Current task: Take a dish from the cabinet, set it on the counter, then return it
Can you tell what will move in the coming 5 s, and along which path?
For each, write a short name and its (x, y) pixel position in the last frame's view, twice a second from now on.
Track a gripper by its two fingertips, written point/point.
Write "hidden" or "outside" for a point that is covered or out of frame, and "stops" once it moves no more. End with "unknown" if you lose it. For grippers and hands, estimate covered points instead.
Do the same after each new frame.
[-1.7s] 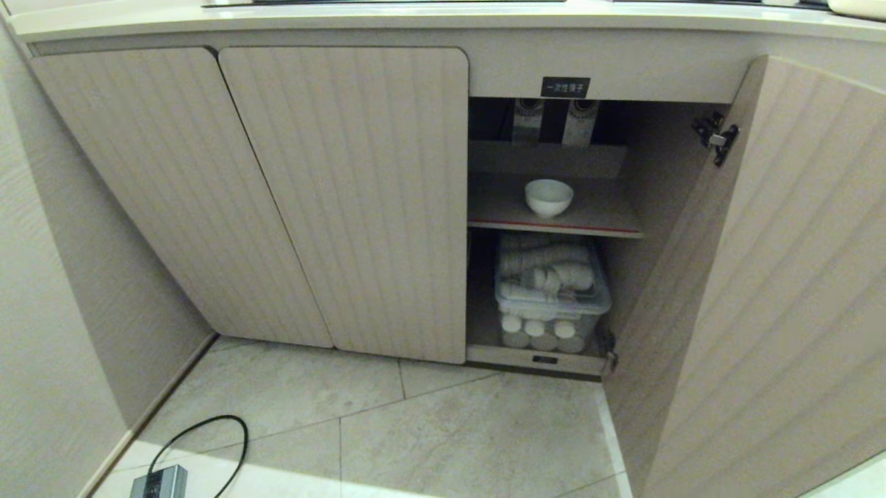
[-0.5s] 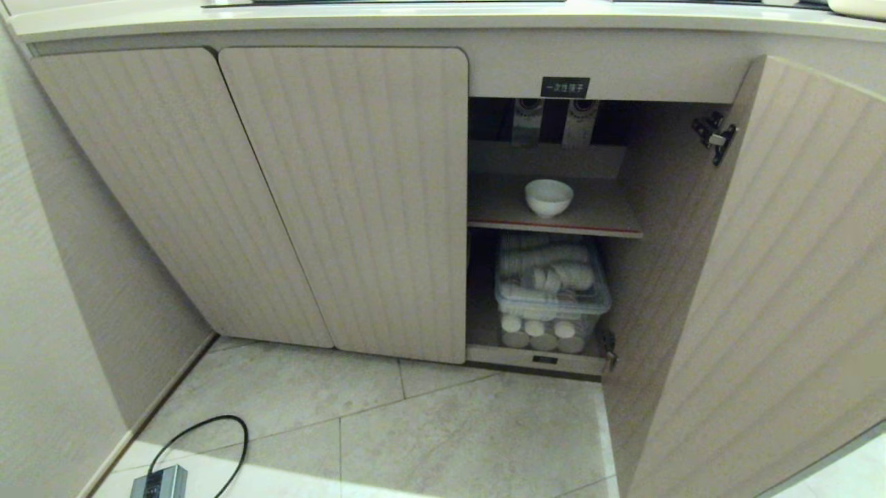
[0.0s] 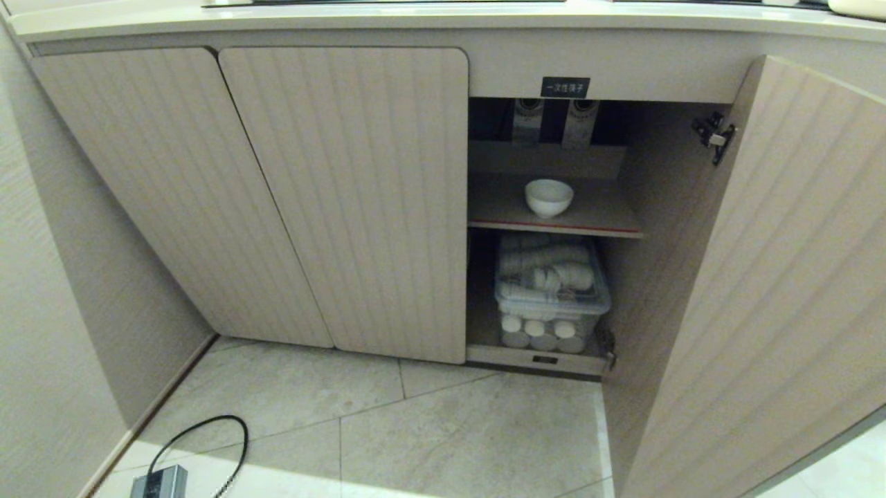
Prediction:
ribbed beige cabinet door: (771, 303) (769, 302) (763, 298) (754, 293) (743, 288) (728, 284) (708, 283) (688, 281) (649, 267) (626, 254) (612, 243)
robot's right gripper: outside outside (882, 297)/(885, 297) (854, 300)/(856, 300) (818, 298)/(821, 297) (771, 269)/(774, 268) (738, 268)/(740, 267) (710, 259)/(713, 259) (675, 233)/(677, 232) (636, 232)/(638, 232) (605, 213)/(608, 212)

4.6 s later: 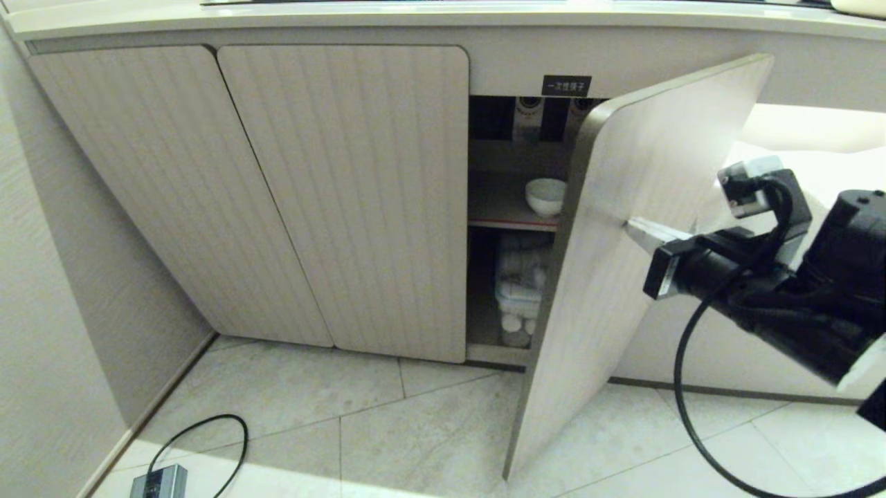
ribbed beige cabinet door: (622, 252) (610, 241) (599, 230) (598, 221) (597, 217) (597, 212) (597, 207) stops
robot's right gripper: (629, 229)/(632, 229) (600, 212)/(602, 211) (579, 196)/(582, 196) (568, 192)/(570, 192) (561, 188)/(564, 188) (565, 197)/(567, 197) (596, 216)/(598, 215) (647, 239)/(650, 239) (724, 285)/(727, 285) (781, 349)/(784, 349) (804, 389)/(807, 389)

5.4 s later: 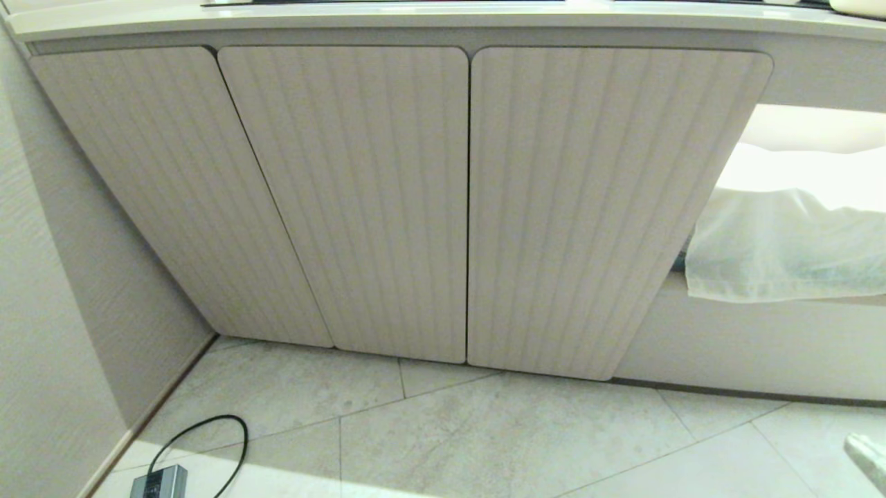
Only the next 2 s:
robot's right gripper: (851, 448)/(854, 447) outside outside outside outside

